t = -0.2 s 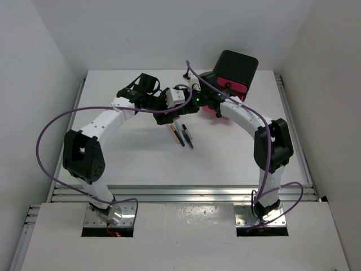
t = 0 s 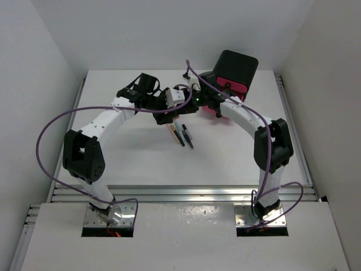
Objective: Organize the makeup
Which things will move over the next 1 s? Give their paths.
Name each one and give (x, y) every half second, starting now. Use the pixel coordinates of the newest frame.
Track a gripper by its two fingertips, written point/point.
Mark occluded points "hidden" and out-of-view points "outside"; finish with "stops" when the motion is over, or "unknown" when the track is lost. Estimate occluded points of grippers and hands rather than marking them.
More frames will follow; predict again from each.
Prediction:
beige makeup palette: (175, 112) (179, 110) (214, 94)
robot's left gripper: (170, 109)/(173, 121) (168, 103)/(174, 120) (154, 99)/(164, 114)
robot's right gripper: (173, 113)/(175, 113) (180, 109)/(181, 109) (217, 93)/(218, 93)

